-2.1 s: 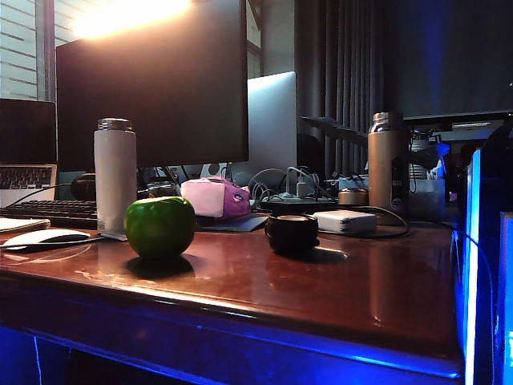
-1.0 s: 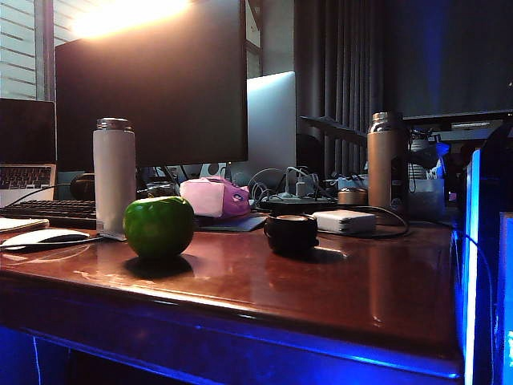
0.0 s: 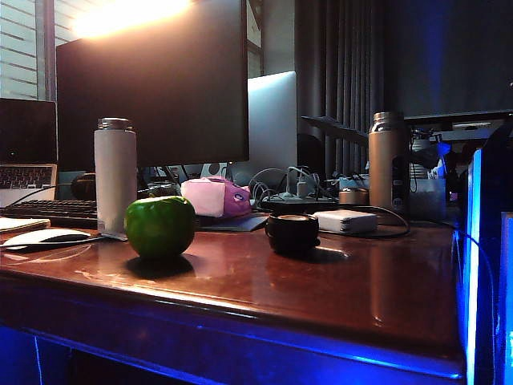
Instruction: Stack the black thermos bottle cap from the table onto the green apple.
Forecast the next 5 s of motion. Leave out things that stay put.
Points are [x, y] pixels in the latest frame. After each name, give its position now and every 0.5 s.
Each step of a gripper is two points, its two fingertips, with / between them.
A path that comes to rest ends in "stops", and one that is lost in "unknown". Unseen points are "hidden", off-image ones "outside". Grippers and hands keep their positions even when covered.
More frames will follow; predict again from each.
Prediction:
black thermos bottle cap: [293, 233] [293, 233] [293, 233] [293, 233] [293, 233] [293, 233] [293, 233] [293, 233] [293, 233] [293, 231] [289, 205]
robot's left gripper: outside outside [25, 2]/[25, 2] stops
robot's right gripper: outside outside [460, 107]/[461, 107] [360, 151]/[400, 155] [293, 187]/[330, 187] [278, 213]/[314, 210] [276, 222]/[311, 217] [264, 227]/[300, 219] [271, 235]/[307, 224] [274, 233]/[300, 224] [272, 210]/[300, 204]

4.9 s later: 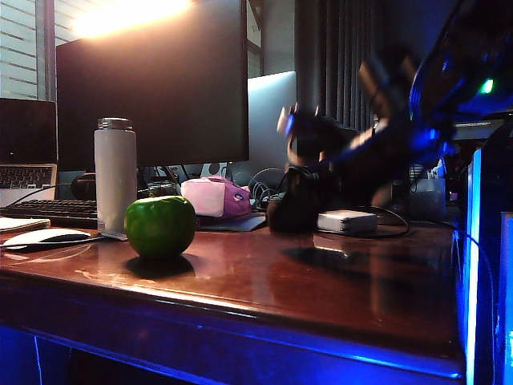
black thermos bottle cap: [293, 213] [250, 134] [211, 117] [181, 137] [162, 164] [155, 176] [157, 179] [161, 179] [167, 178] [161, 179] [157, 180]
robot's right gripper: [273, 217]/[300, 211] [233, 131]/[262, 131] [187, 118]/[219, 120] [154, 125]/[188, 125] [138, 160]/[172, 153] [132, 178]/[167, 170] [137, 182]/[172, 172] [140, 184]/[175, 174] [144, 183]/[178, 174] [136, 182]/[170, 175] [136, 206]/[180, 195]

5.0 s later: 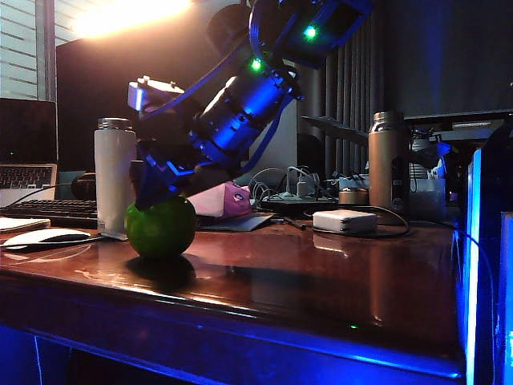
robot's right gripper: [135, 206]/[180, 195] [134, 204]/[180, 192] [144, 196]/[190, 186] [164, 183]/[207, 175] [201, 142]/[240, 137] [267, 77]/[268, 77] outside [487, 84]/[488, 84] outside outside outside

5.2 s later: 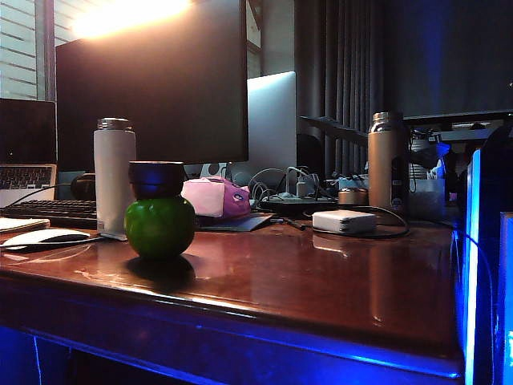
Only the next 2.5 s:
robot's left gripper: [24, 3]/[24, 3] [26, 2]/[26, 2] outside outside outside outside

